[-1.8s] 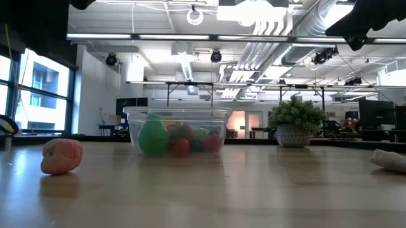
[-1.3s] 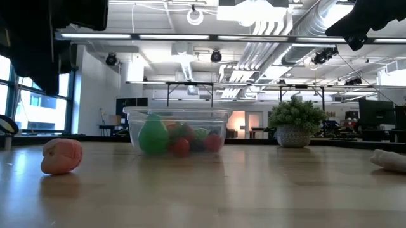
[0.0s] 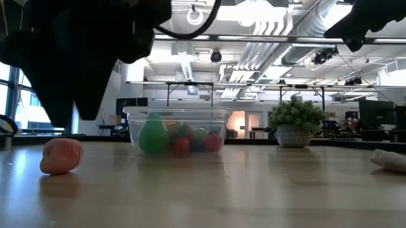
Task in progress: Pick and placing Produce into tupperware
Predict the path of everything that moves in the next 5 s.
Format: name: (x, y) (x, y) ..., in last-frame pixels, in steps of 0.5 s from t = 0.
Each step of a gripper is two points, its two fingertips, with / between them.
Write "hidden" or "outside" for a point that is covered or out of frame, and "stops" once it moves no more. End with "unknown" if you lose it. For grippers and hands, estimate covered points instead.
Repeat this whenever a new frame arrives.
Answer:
pink toy fruit: (62, 156) (62, 156) (79, 156) (102, 156) (107, 155) (112, 154) (111, 154) (110, 154) (117, 134) (125, 110) (146, 87)
robot's left gripper: (86, 128)/(112, 122) (70, 148)/(99, 145) (77, 163)/(106, 162) (79, 169)/(106, 170) (108, 168)/(133, 166) (132, 161)/(156, 161) (129, 162)/(152, 162) (123, 165)/(145, 165) (123, 165)/(137, 166) (124, 163)/(137, 163) (157, 70)/(168, 64)

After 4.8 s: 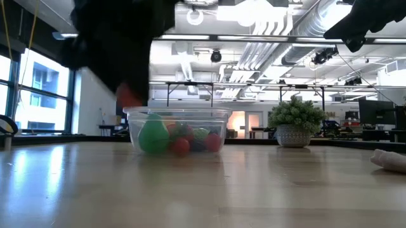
pink toy fruit: (130, 95) (170, 76) (190, 87) (191, 107) (193, 118) (198, 128) (202, 136) stops
robot's left gripper: (143, 113)/(155, 109) (181, 53)/(189, 47) (189, 102)/(196, 99) (191, 117)/(199, 114) (191, 117)/(201, 113) (179, 109)/(192, 102) (87, 55)/(101, 51) outside outside outside outside

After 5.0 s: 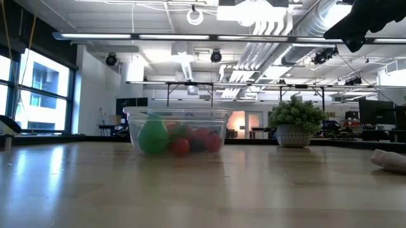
dark green toy watermelon: hidden hidden hidden hidden hidden hidden hidden hidden hidden (171, 1) (207, 113)
robot's left gripper: outside outside outside outside outside outside outside outside (88, 28)/(117, 14) (169, 15)/(188, 2) (186, 83)/(207, 76)

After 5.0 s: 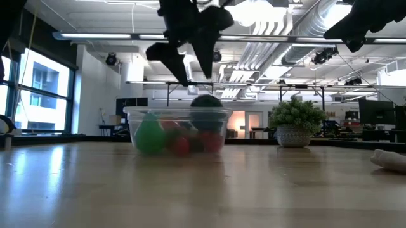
dark green toy watermelon: (207, 113) (196, 118) stops
robot's left gripper: (186, 83)/(207, 76) (190, 89)/(206, 84) (193, 58)/(199, 50) (189, 21)/(190, 21) outside outside outside outside outside (97, 6)/(97, 6) (102, 28)/(102, 28)

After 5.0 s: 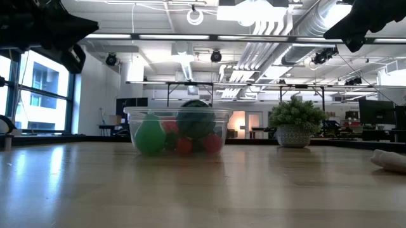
robot's left gripper: (102, 28)/(102, 28) (104, 51)/(104, 51) stops
robot's right gripper: (324, 38)/(324, 38) (324, 38)/(324, 38) (321, 34)/(321, 34) outside outside (324, 2)/(324, 2) (312, 64)/(312, 64) (312, 67)/(312, 67) stops

